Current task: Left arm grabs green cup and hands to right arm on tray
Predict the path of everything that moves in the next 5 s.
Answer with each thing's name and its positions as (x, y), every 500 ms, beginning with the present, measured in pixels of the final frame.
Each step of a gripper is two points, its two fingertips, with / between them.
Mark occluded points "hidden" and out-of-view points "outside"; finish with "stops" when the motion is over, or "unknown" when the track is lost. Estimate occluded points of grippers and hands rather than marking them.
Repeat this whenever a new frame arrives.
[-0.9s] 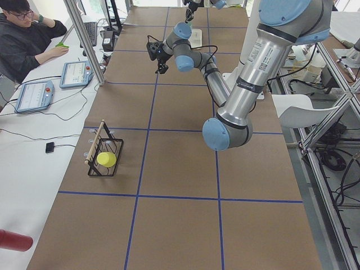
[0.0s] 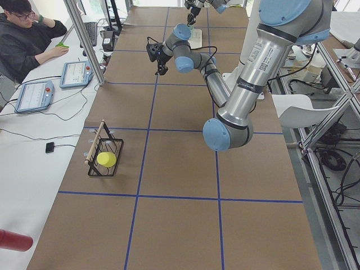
robot's left gripper: (156, 74)/(151, 60) (156, 75)/(151, 61) (156, 76)/(151, 62) (155, 76)/(150, 62) (149, 92)/(146, 79) (144, 122)/(145, 109) (145, 150)/(148, 135) (147, 165)/(151, 149) (152, 183)/(158, 165) (159, 198)/(164, 179) (155, 196)/(159, 176)
robot's right gripper: (187, 29)/(187, 28) (187, 30)/(186, 29) (189, 31)/(186, 27) (188, 26)/(185, 22) (184, 15)/(181, 12) (183, 14)/(180, 11) (181, 12)/(178, 8) (181, 10)/(179, 6) (184, 7)/(182, 2) stops

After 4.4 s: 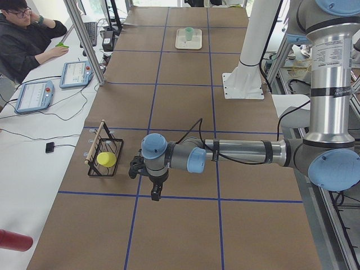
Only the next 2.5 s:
robot's left gripper: (159, 197)/(163, 178) (156, 197)/(160, 177) (153, 189)/(156, 169) (153, 192)/(156, 172) stops

